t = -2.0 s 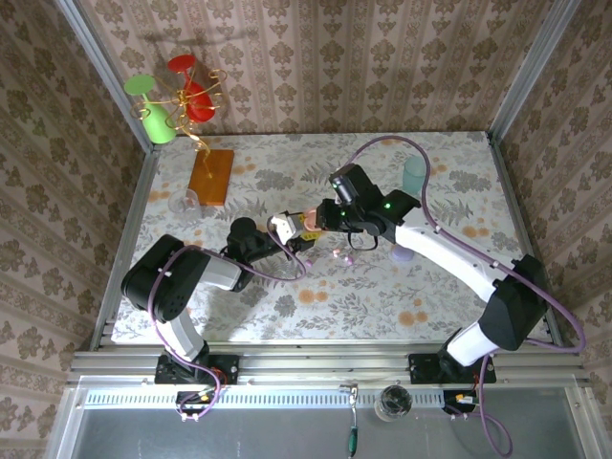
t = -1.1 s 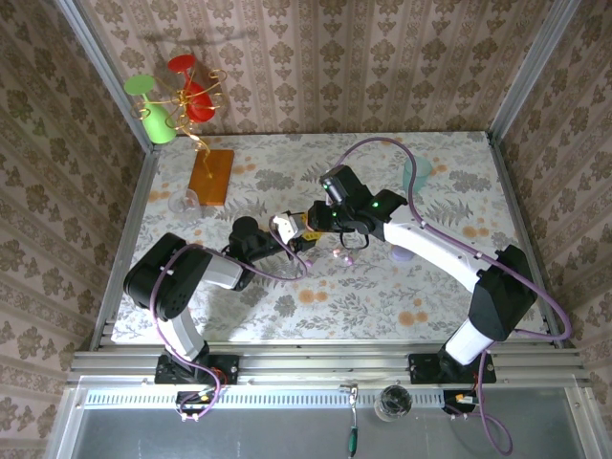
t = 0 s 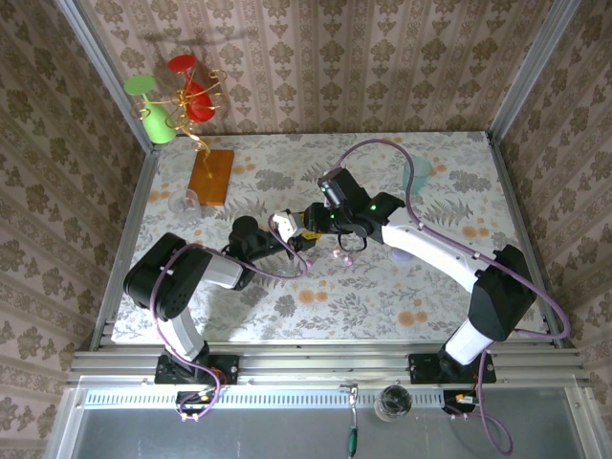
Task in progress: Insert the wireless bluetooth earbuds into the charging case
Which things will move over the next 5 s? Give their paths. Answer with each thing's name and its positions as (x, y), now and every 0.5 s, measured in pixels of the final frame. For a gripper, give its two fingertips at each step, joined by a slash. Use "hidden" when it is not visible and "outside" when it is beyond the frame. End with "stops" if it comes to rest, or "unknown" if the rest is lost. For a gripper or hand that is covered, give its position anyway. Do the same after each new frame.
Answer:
peach charging case: hidden (306, 212) (285, 212) (282, 211) (280, 211) (268, 207) (249, 202) (241, 201) (242, 201) (247, 203) (251, 206)
robot's left gripper: (317, 220)/(322, 230) (306, 214)/(312, 224) (287, 214)/(293, 224) (282, 213)/(289, 222) (282, 215)/(289, 224) (273, 212)/(280, 220) (251, 206)/(259, 213) (243, 204)/(251, 211) (243, 205)/(252, 211) (244, 205)/(253, 212) (254, 210)/(262, 217)
robot's right gripper: (308, 220)/(318, 221) (334, 223)/(347, 225) (338, 240)/(350, 243) (332, 248)/(342, 252) (327, 244)/(336, 248) (324, 242)/(334, 243) (321, 247)/(331, 241) (329, 249)/(337, 243) (329, 251)/(336, 244) (330, 251)/(336, 246) (334, 249)/(339, 245)

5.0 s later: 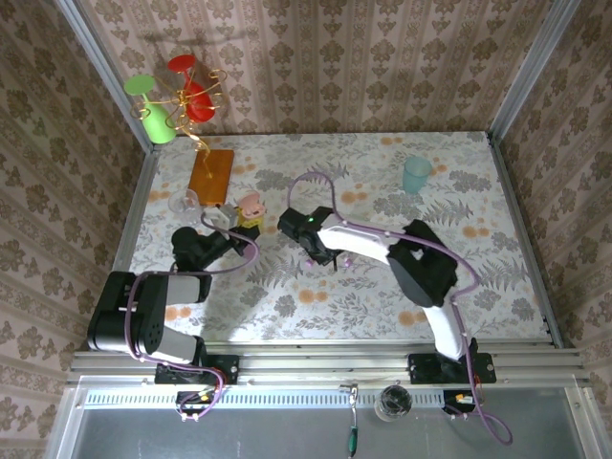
peach charging case: (251, 206) (276, 217) (288, 225) (287, 228) (287, 228) (287, 228) (286, 228) (286, 229) (286, 226) (292, 216) (292, 210)
robot's left gripper: (254, 210)/(261, 217) (278, 219)/(284, 229) (289, 227)/(293, 238) (291, 231)/(294, 242) (291, 231)/(294, 242) (291, 230)/(294, 242) (289, 229)/(292, 240) (289, 229)/(292, 240) (288, 224)/(291, 235) (293, 213)/(297, 224) (296, 207)/(300, 218)
robot's right gripper: (334, 249)/(339, 245) (320, 235)/(326, 233) (298, 235)/(303, 234) (293, 232)/(298, 231) (295, 231)/(299, 230) (294, 231)/(300, 229) (297, 221)/(310, 219) (283, 212)/(295, 210) (291, 215)/(303, 214) (295, 207)/(306, 215) (290, 206)/(297, 214)

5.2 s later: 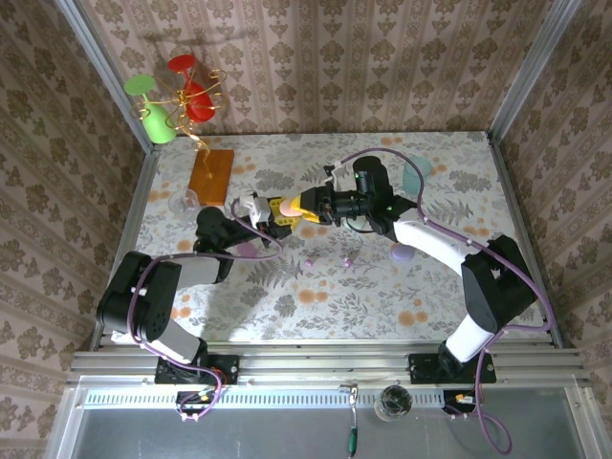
peach charging case: (292, 208) (305, 213) (316, 219) stops
purple charging case: (248, 251) (248, 251) (248, 251) (248, 251) hidden hidden hidden hidden hidden (294, 232) (317, 238)
robot's left gripper: (295, 205)/(299, 216) (284, 204)/(296, 230) (259, 202)/(283, 223) (231, 224)/(265, 228) (220, 239)/(255, 235) (228, 255)/(252, 241) (240, 254)/(259, 242) (244, 251)/(254, 243) (254, 236)/(266, 234) (290, 229)/(297, 238) (313, 234)/(317, 246)
robot's right gripper: (293, 207)/(296, 211) (308, 204)/(312, 209) (314, 217)/(320, 221) (314, 217)/(325, 223) (320, 201)/(336, 205) (327, 205)/(344, 207) (328, 206)/(344, 208) (328, 205)/(344, 207) (334, 202)/(349, 204) (338, 217)/(352, 221) (324, 229)/(336, 234)

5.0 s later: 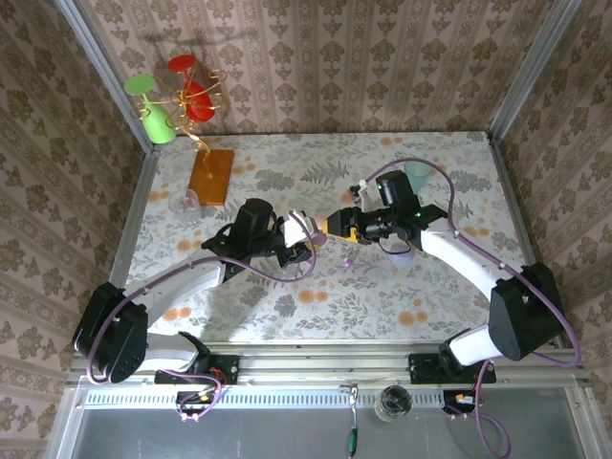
purple charging case: (317, 238) (320, 239) (320, 235) (325, 226) (330, 215) (329, 204) (319, 205) (317, 204) (315, 204) (315, 204) (318, 210)
robot's left gripper: (313, 234)/(317, 246) (318, 235)/(322, 247) (317, 232)/(322, 244) (314, 227)/(320, 239) (295, 217)/(315, 243) (300, 200)/(318, 227) (313, 198)/(322, 220) (315, 199)/(322, 218) (317, 200)/(323, 217) (318, 202)/(322, 215) (319, 209)/(323, 221)
robot's right gripper: (324, 229)/(337, 234) (321, 236)/(330, 239) (323, 234)/(327, 235) (323, 228)/(326, 230) (338, 212)/(340, 215) (341, 197)/(340, 202) (328, 200)/(327, 205) (325, 201)/(324, 206) (323, 201)/(322, 206) (323, 202)/(322, 206) (337, 191)/(340, 202)

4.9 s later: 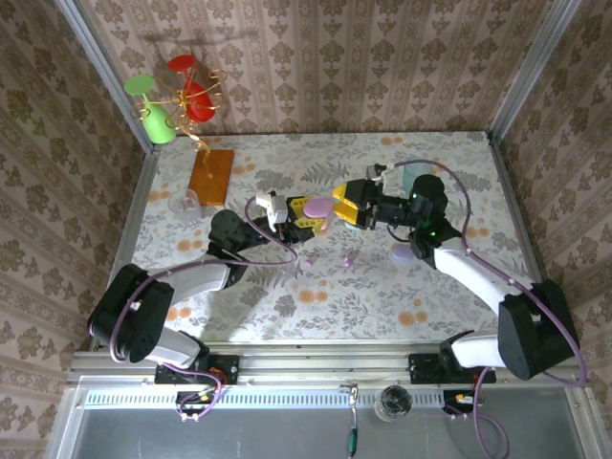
purple charging case: (318, 208) (315, 220) (313, 221) (312, 222) (306, 218) (294, 209) (285, 206) (284, 206) (283, 206) (272, 203) (245, 197)
robot's left gripper: (319, 206)/(323, 218) (317, 219)/(320, 231) (317, 220)/(319, 232) (316, 223)/(318, 235) (310, 220)/(313, 232) (297, 213)/(301, 224) (287, 209)/(292, 220) (286, 211)/(291, 221) (286, 211)/(290, 221) (280, 209)/(285, 219) (245, 201)/(252, 209)
robot's right gripper: (334, 193)/(334, 206) (325, 224)/(340, 209) (318, 228)/(336, 206) (321, 215)/(342, 196) (332, 221)/(352, 200) (359, 229)/(378, 231) (346, 253)/(360, 259) (335, 250)/(349, 255) (334, 263)/(348, 267) (329, 269)/(344, 271) (335, 263)/(350, 255)

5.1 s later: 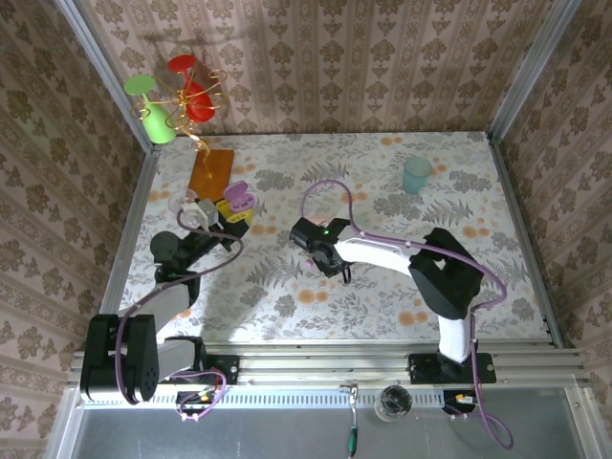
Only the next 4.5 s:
purple charging case: (240, 196) (240, 197) (240, 197) (240, 197) (262, 200) (282, 203) (297, 207) (310, 212) (315, 213) (316, 214)
purple earbud: hidden hidden hidden hidden hidden (341, 232) (329, 222) (319, 218) (310, 218) (309, 219)
robot's left gripper: (242, 201)/(250, 209) (243, 202)/(250, 210) (243, 202)/(250, 210) (243, 202)/(250, 211) (261, 204)/(267, 213) (284, 207)/(289, 217) (296, 208)/(301, 218) (312, 214)/(316, 225) (316, 215)/(321, 226) (316, 216)/(321, 227)
robot's right gripper: (335, 264)/(348, 255) (339, 262)/(345, 255) (340, 264)/(346, 257) (342, 262)/(346, 259) (350, 244)/(356, 244) (340, 225)/(345, 228) (332, 208)/(334, 211) (320, 209)/(322, 212) (310, 211)/(313, 214) (311, 213)/(314, 214)

